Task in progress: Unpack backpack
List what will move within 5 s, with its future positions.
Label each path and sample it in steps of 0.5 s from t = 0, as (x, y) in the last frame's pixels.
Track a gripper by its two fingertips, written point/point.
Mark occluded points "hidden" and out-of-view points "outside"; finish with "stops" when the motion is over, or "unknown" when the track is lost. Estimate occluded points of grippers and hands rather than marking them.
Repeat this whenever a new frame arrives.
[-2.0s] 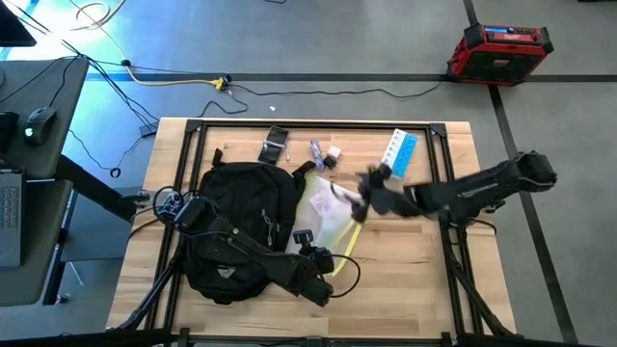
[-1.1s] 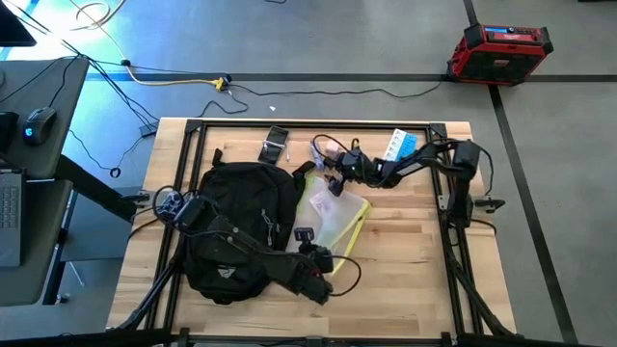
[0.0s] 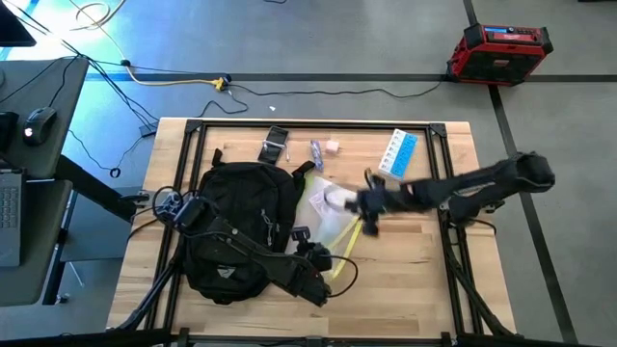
small black block: (351, 206) (361, 240) (368, 260) stops
left gripper: (323, 250)/(326, 253) (327, 263)/(335, 266) (328, 266)/(343, 268) (327, 261)/(341, 261) (328, 260)/(336, 260) (327, 254)/(332, 256) (325, 256)/(335, 258) (324, 262)/(339, 265) (327, 257)/(335, 258) (327, 251)/(331, 253) (323, 257)/(333, 259)
right gripper: (346, 208)/(351, 200) (356, 243)/(360, 235) (363, 264)/(366, 255) stops

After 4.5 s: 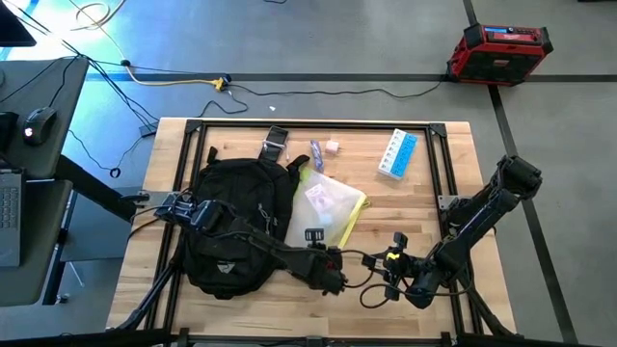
left gripper: (327, 251)/(331, 253) (323, 257)/(333, 259) (320, 263)/(335, 265) (319, 266)/(335, 267) (320, 265)/(329, 266) (318, 270)/(329, 271) (316, 273)/(329, 274) (320, 266)/(327, 268) stops

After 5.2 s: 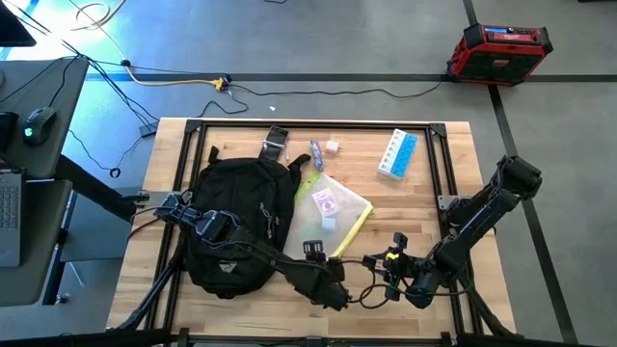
small black block: (368, 260) (355, 255) (341, 249) (329, 234) (323, 223) (321, 221) (321, 220) (323, 221) (323, 221) hidden hidden
small pale pink cube: (332, 147) (332, 147) (332, 147) (332, 147) (332, 147) (332, 147) (332, 147) (333, 147) (338, 145) (351, 177) (369, 232)
left gripper: (323, 261)/(327, 263) (321, 257)/(325, 259) (320, 252)/(323, 255) (320, 249)/(323, 252) (319, 250)/(322, 252) (317, 251)/(320, 254) (318, 254)/(321, 257) (326, 258)/(330, 260) (326, 258)/(330, 260) (324, 257)/(328, 259) (321, 254)/(324, 256)
right gripper: (363, 264)/(366, 255) (351, 259)/(352, 250) (338, 254)/(337, 245) (326, 239)/(326, 229) (339, 231)/(343, 216) (355, 218)/(364, 197) (332, 163)/(340, 143) (329, 153)/(335, 138) (335, 150)/(340, 138) (349, 184)/(354, 171) (368, 241)/(373, 227)

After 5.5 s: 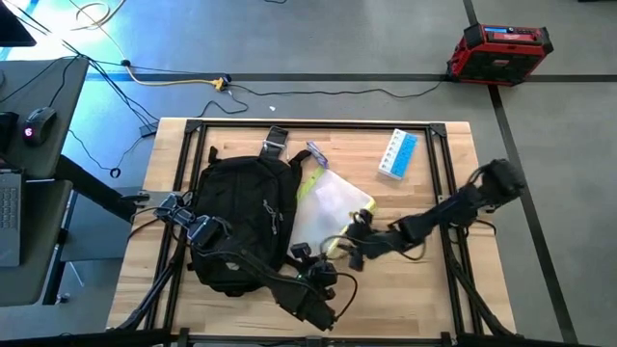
purple correction tape: (317, 154) (317, 154) (317, 154) (317, 154) (317, 154) (317, 154) (317, 155) (319, 163) (328, 183) (336, 204) (340, 218)
right gripper: (338, 247)/(343, 235) (319, 218)/(324, 205) (339, 223)/(345, 205) (359, 227)/(365, 205) (347, 188)/(359, 170) (326, 169)/(337, 154) (314, 164)/(325, 154) (319, 170)/(325, 164) (328, 190)/(333, 184) (336, 210)/(341, 204) (340, 224)/(344, 218)

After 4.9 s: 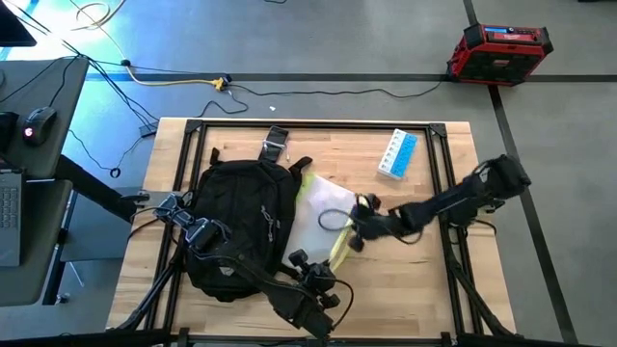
purple correction tape: (343, 220) (328, 210) (327, 206) (327, 205) (326, 204) (326, 204) (326, 204) hidden hidden hidden hidden
blue and white pill box: (397, 154) (397, 154) (397, 154) (397, 154) (397, 154) (397, 154) (396, 162) (392, 180) (387, 199) (383, 204) (380, 203)
left gripper: (323, 261)/(326, 264) (323, 261)/(326, 264) (323, 261)/(326, 264) (321, 256)/(324, 259) (322, 257)/(325, 260) (324, 260)/(327, 263) (331, 252)/(333, 257) (346, 230)/(347, 239) (361, 208)/(362, 221) (371, 201)/(370, 215) (375, 200)/(372, 212)
right gripper: (343, 226)/(347, 220) (329, 217)/(333, 209) (340, 227)/(346, 209) (364, 244)/(363, 226) (374, 218)/(380, 208) (381, 181)/(397, 180) (385, 165)/(405, 169) (386, 183)/(401, 180) (387, 201)/(396, 192) (386, 207)/(393, 197) (383, 207)/(391, 197)

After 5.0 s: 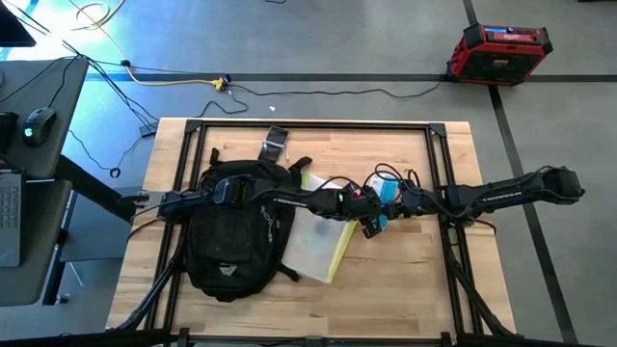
blue and white pill box: (380, 202) (380, 202) (379, 197) (375, 192) (375, 197) (386, 224) (396, 239) (389, 253) (375, 258) (364, 253) (350, 244)
left gripper: (375, 200)/(372, 212) (375, 200)/(373, 209) (370, 197)/(369, 206) (365, 199)/(365, 209) (355, 217)/(357, 228) (341, 248)/(352, 254) (339, 247)/(348, 251) (339, 240)/(344, 243) stops
right gripper: (383, 207)/(390, 197) (383, 207)/(390, 197) (381, 208)/(390, 197) (377, 208)/(390, 199) (379, 214)/(392, 199) (397, 239)/(407, 224) (408, 254)/(419, 239) (401, 268)/(412, 252) (387, 271)/(396, 254) (375, 263)/(381, 244) (359, 253)/(365, 235)

